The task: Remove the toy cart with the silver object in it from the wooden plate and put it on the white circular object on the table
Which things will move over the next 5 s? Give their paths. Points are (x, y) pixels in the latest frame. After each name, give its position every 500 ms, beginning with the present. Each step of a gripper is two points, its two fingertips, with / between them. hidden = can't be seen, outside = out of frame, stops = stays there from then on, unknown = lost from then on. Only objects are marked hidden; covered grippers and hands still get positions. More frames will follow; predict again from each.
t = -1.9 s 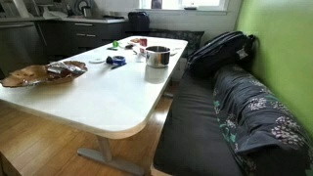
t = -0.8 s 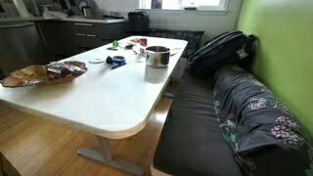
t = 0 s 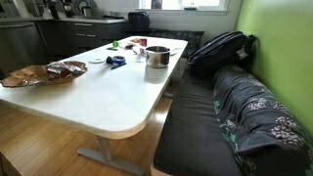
gripper: (70, 18)/(58, 19) (66, 25)/(48, 27) (46, 38)/(24, 39) (42, 60)/(19, 59) (63, 52)/(37, 53) (53, 51)/(26, 53) (53, 50)/(26, 52) (57, 55)/(36, 60) (61, 63)/(44, 69) (67, 64)/(49, 71) (65, 67)/(47, 74)

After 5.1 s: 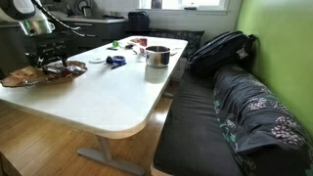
toy cart with silver object: (58, 72) (56, 72) (56, 68) (58, 56) (69, 44) (89, 33) (87, 35) (86, 44) (90, 44) (92, 46) (93, 49)
gripper: (65, 67)/(47, 74) (62, 70)/(50, 75) (61, 68)/(52, 72) (65, 53)/(56, 56) (71, 45)/(63, 48) (99, 24)/(93, 28) (93, 32)/(87, 34) (88, 44)/(81, 45) (95, 43)/(88, 43) (98, 46)/(91, 46) (98, 50)/(91, 50)

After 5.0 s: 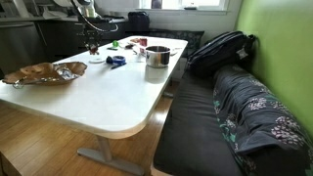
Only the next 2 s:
toy cart with silver object: (93, 49) (94, 52) (96, 54) (96, 56) (95, 57)
gripper: (98, 50)/(91, 50) (99, 52)/(92, 52) (100, 54)/(94, 55) (102, 54)/(94, 55) (108, 45)/(95, 46)

